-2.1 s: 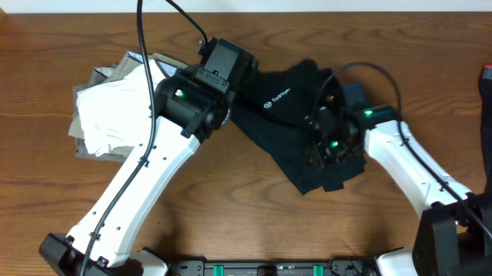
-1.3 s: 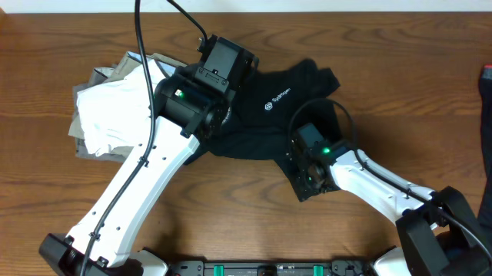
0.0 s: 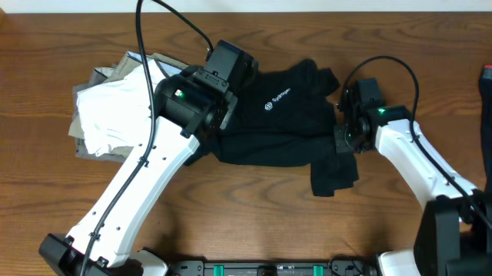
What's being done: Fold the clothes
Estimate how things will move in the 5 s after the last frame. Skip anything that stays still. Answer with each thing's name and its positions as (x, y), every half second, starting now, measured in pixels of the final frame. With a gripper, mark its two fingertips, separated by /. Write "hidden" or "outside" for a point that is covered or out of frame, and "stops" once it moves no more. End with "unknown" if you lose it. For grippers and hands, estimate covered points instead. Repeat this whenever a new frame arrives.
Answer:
robot's left gripper: (199, 93)/(209, 98) (203, 125)/(228, 137) (209, 134)/(228, 144) (214, 135)/(225, 141) (217, 134)/(225, 140) (221, 138)/(222, 138) (192, 120)/(192, 120) (157, 107)/(158, 107) (179, 125)/(182, 126) (187, 156)/(198, 159) (183, 146)/(199, 150)
robot's right gripper: (345, 143)/(345, 143) (347, 140)/(348, 140) (347, 140)/(348, 140) (347, 140)/(348, 140) (347, 140)/(347, 140) (347, 140)/(348, 140) (347, 139)/(347, 139) (330, 141)/(336, 140) (344, 135)/(351, 135) (335, 133)/(359, 133) (334, 133)/(358, 133)

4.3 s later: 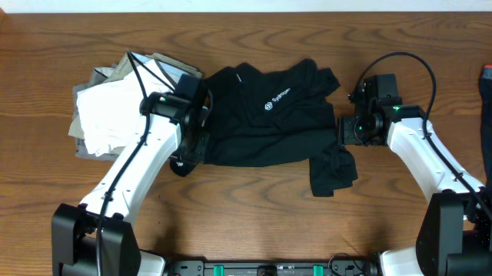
black T-shirt: (273, 124) (273, 124) (273, 124) (269, 124) (260, 125) stops
robot's left gripper: (185, 152)/(193, 154) (188, 157)/(201, 160) (184, 151)/(199, 155) (195, 156)/(196, 156) (168, 114)/(169, 114) (163, 108)/(164, 108) stops
robot's right gripper: (337, 134)/(359, 134) (335, 133)/(359, 133) (334, 133)/(358, 133) (334, 133)/(358, 133) (325, 148)/(346, 148) (297, 162)/(312, 157) (310, 165)/(312, 165) (321, 151)/(331, 151) (298, 153)/(306, 150) (297, 154)/(305, 153) (298, 153)/(298, 153)

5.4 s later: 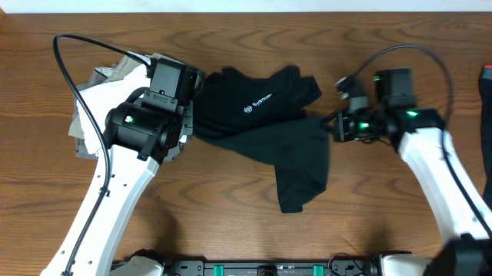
black T-shirt: (263, 125) (264, 124) (261, 125) (261, 125) (261, 125) (261, 125) (266, 122) (281, 116) (302, 121) (322, 127) (327, 130)
robot's left gripper: (163, 106)/(164, 106) (161, 104)/(163, 104) (166, 109)/(167, 109) (167, 110)/(168, 110) (167, 110)/(168, 110) (167, 110)/(168, 110) (167, 110)/(168, 110) (164, 86)/(165, 86) (170, 60)/(171, 61) (181, 79)/(183, 79) (171, 74)/(173, 75)
robot's right gripper: (322, 124)/(322, 124) (333, 125)/(333, 125) (310, 156)/(310, 156) (305, 165)/(317, 165) (302, 164)/(308, 164) (298, 163)/(302, 163) (301, 161)/(301, 161) (365, 68)/(365, 68) (439, 26)/(439, 26) (480, 54)/(480, 54) (481, 112)/(481, 112)

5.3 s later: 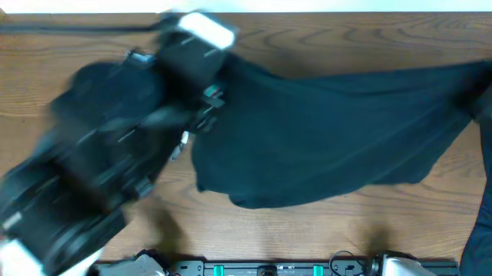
black T-shirt: (323, 132) (344, 98) (347, 108) (350, 119) (350, 119) (351, 119) (354, 118) stops
robot's left gripper: (209, 38)/(211, 39) (239, 49)/(240, 50) (237, 89)/(237, 89) (265, 112)/(266, 113) (251, 114)/(271, 124) (250, 103)/(270, 115) (269, 116)/(285, 128) (273, 156)/(273, 156) (255, 160)/(262, 163) (252, 114)/(270, 118) (261, 134)/(273, 135)
robot's right gripper: outside outside (487, 60)/(487, 60) (460, 46)/(460, 46) (470, 44)/(470, 44) (477, 40)/(477, 40) (473, 39)/(473, 39) (472, 40)/(472, 40) (476, 41)/(476, 41) stops

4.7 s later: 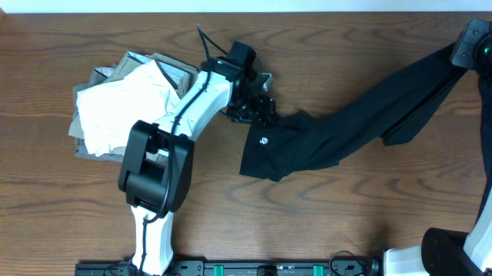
black T-shirt: (355, 121) (355, 121) (342, 110) (319, 102) (276, 107) (290, 115) (303, 123) (309, 126) (309, 126) (313, 126) (331, 128)
robot's left gripper: (258, 120)/(277, 123) (267, 135)/(268, 135) (251, 105)/(252, 105) (194, 73)/(195, 73) (108, 83)/(110, 84) (155, 27)/(157, 27) (231, 7)/(235, 9) (203, 19)/(235, 33) (198, 74)/(231, 83) (202, 83)/(235, 91) (199, 80)/(233, 90)
robot's right gripper: (478, 41)/(478, 41) (478, 42)/(478, 42) (478, 42)/(478, 42) (477, 43)/(477, 43) outside outside (423, 27)/(427, 28) (420, 65)/(449, 74) (432, 124)/(451, 136) (418, 152)/(422, 154) (487, 156)/(490, 158)

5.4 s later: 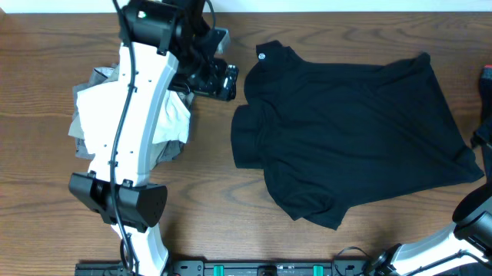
black T-shirt: (348, 133) (348, 133) (348, 133) (335, 133) (318, 133) stops
robot's left gripper: (199, 90)/(233, 98) (228, 128)/(255, 135) (237, 142)/(242, 144) (200, 133)/(201, 133) (180, 111)/(207, 116) (200, 149)/(226, 150) (218, 195)/(242, 201) (228, 197)/(244, 202) (236, 206)/(257, 212) (242, 205)/(259, 205) (251, 204)/(258, 204)
robot's right gripper: (474, 145)/(490, 158) (409, 103)/(422, 110) (402, 101)/(415, 108) (402, 102)/(415, 108) (402, 106)/(420, 116) (399, 115)/(416, 125) (399, 115)/(417, 126) (398, 118)/(416, 128) (398, 118)/(415, 129) (397, 123)/(414, 133) (396, 122)/(412, 132)

